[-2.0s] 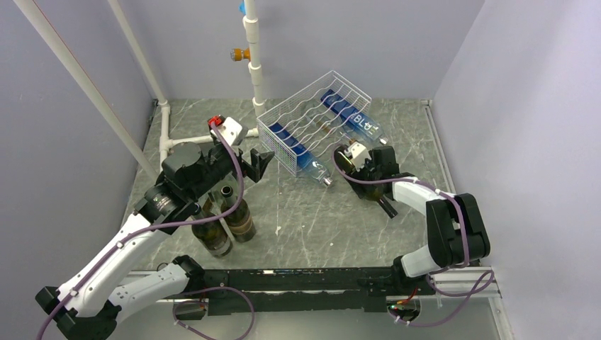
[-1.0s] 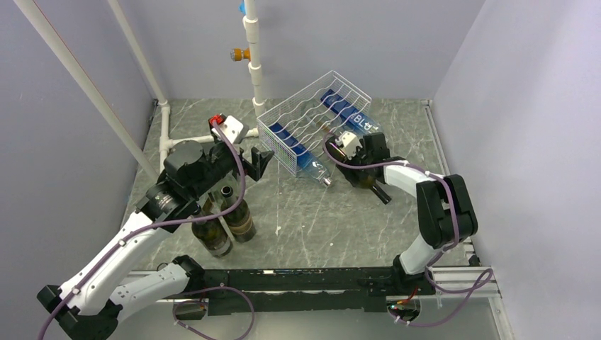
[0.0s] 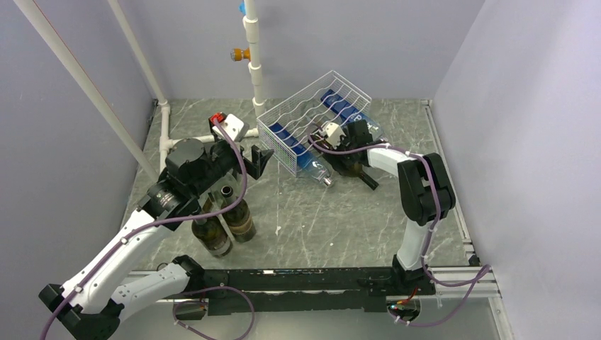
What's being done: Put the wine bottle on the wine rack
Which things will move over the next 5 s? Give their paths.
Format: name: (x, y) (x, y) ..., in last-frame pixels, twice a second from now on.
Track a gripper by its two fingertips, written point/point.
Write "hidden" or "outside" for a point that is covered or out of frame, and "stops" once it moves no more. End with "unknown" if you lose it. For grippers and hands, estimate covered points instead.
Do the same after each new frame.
dark green wine bottle with black neck: (343, 160) (342, 159) (342, 159) (341, 158) (341, 158) (337, 155) (333, 152) (324, 146) (317, 142) stops
robot's right gripper: (334, 167)/(346, 152) (333, 166)/(345, 151) (335, 168)/(349, 150) (342, 167)/(358, 147) (354, 185)/(369, 167) (361, 177)/(369, 167) (354, 169)/(358, 166) (344, 166)/(349, 163) (334, 161)/(339, 159) (326, 157)/(333, 154) (330, 160)/(349, 150)

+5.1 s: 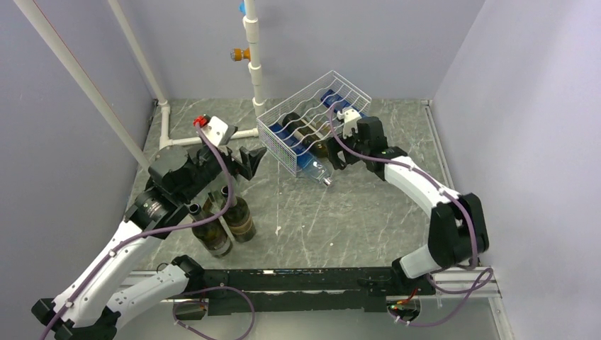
brown wine bottle with silver neck: (237, 216) (237, 216) (237, 216) (236, 216) (234, 215) (233, 215) (233, 215) (250, 205) (275, 203) (304, 208) (332, 213)
robot's left gripper: (238, 128)/(265, 147) (216, 125)/(248, 143) (203, 125)/(237, 137) (195, 125)/(230, 134) (193, 125)/(228, 133) (196, 124)/(231, 133) (196, 124)/(231, 133) (198, 125)/(232, 134) (200, 125)/(234, 134) stops
robot's right gripper: (329, 159)/(351, 147) (311, 154)/(331, 145) (255, 191)/(271, 170) (227, 200)/(244, 176) (221, 197)/(237, 177) (219, 196)/(233, 180) (216, 198)/(229, 181) (229, 186)/(236, 179) (314, 158)/(321, 159) (365, 182)/(367, 189) (369, 205)/(370, 212)

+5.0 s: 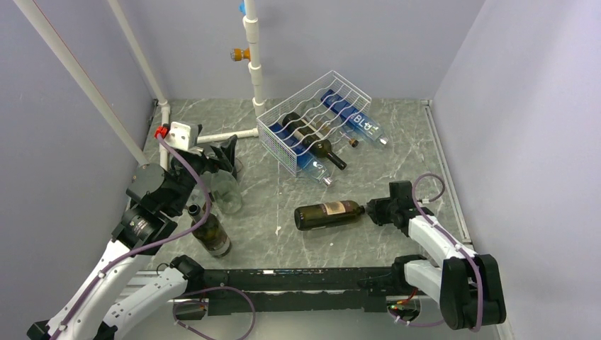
brown wine bottle with silver neck: (333, 213) (334, 214) (335, 216) (336, 221) (336, 223) (336, 226) (336, 228) (336, 226) (336, 222) (341, 207) (363, 177)
robot's right gripper: (369, 205)/(370, 212) (371, 204)/(372, 212) (370, 199)/(373, 220) (371, 193)/(380, 219) (357, 172)/(378, 186) (325, 217)/(337, 196) (337, 237)/(339, 210) (332, 239)/(333, 213) (329, 230)/(331, 208) (331, 217)/(338, 195) (346, 176)/(361, 158)

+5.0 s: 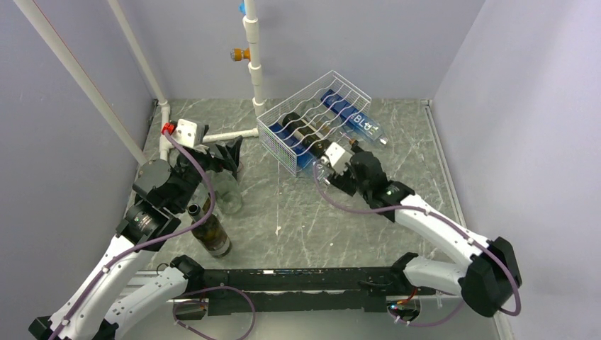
brown wine bottle with silver neck: (362, 178) (368, 135) (365, 103) (356, 96) stops
robot's right gripper: (346, 177)/(361, 158) (355, 141)/(372, 125) (360, 110)/(377, 94) (352, 101)/(367, 85) (347, 100)/(362, 84) (345, 103)/(359, 88) (344, 104)/(358, 89) (343, 104)/(357, 89) (341, 104)/(357, 86) (332, 91)/(353, 73) (325, 130)/(351, 119)

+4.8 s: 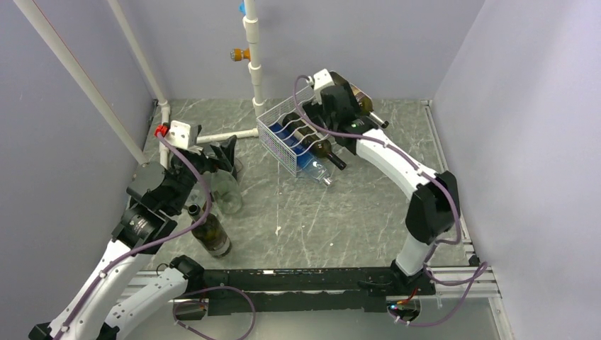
clear glass wine bottle: (225, 190) (225, 190) (225, 190) (225, 190) (233, 190) (262, 183) (284, 191) (302, 181) (319, 169) (325, 159) (322, 153)
robot's left gripper: (201, 126)/(235, 135) (187, 130)/(222, 132) (202, 162)/(234, 163) (210, 161)/(236, 163) (227, 158)/(237, 160) (255, 150)/(264, 153) (281, 156)/(289, 160) (287, 152)/(303, 162) (267, 126)/(291, 146) (292, 149)/(307, 173) (296, 154)/(312, 177)
robot's right gripper: (322, 116)/(348, 103) (327, 130)/(356, 121) (324, 143)/(352, 133) (326, 148)/(354, 138) (315, 157)/(341, 146) (288, 185)/(303, 169) (277, 201)/(290, 183) (276, 201)/(290, 187) (295, 186)/(314, 180) (307, 153)/(323, 155) (300, 145)/(315, 151)

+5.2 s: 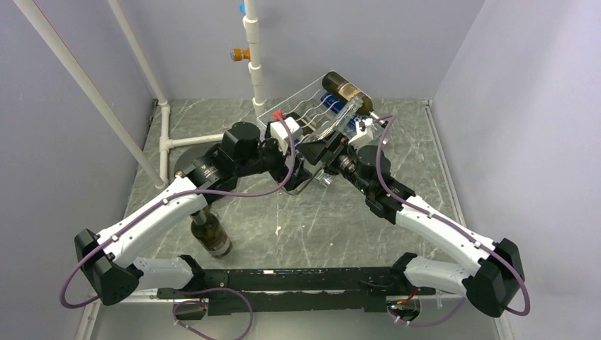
clear glass wine bottle: (321, 151) (318, 144) (315, 140) (299, 143) (298, 153) (306, 176) (310, 196) (311, 205) (311, 210) (311, 210) (310, 219)
robot's left gripper: (293, 152)/(311, 175) (289, 150)/(309, 172) (292, 155)/(308, 173) (275, 157)/(295, 175) (265, 160)/(286, 177) (279, 172)/(295, 193) (294, 188)/(305, 211) (298, 194)/(307, 218) (297, 199)/(305, 224) (297, 197)/(305, 223) (299, 167)/(312, 196)
robot's right gripper: (298, 145)/(312, 152) (296, 140)/(307, 147) (294, 140)/(305, 146) (301, 144)/(315, 149) (326, 149)/(355, 138) (346, 177)/(353, 148) (354, 183)/(350, 157) (352, 190)/(345, 167) (347, 187)/(343, 176) (347, 188)/(344, 176) (352, 203)/(348, 191)

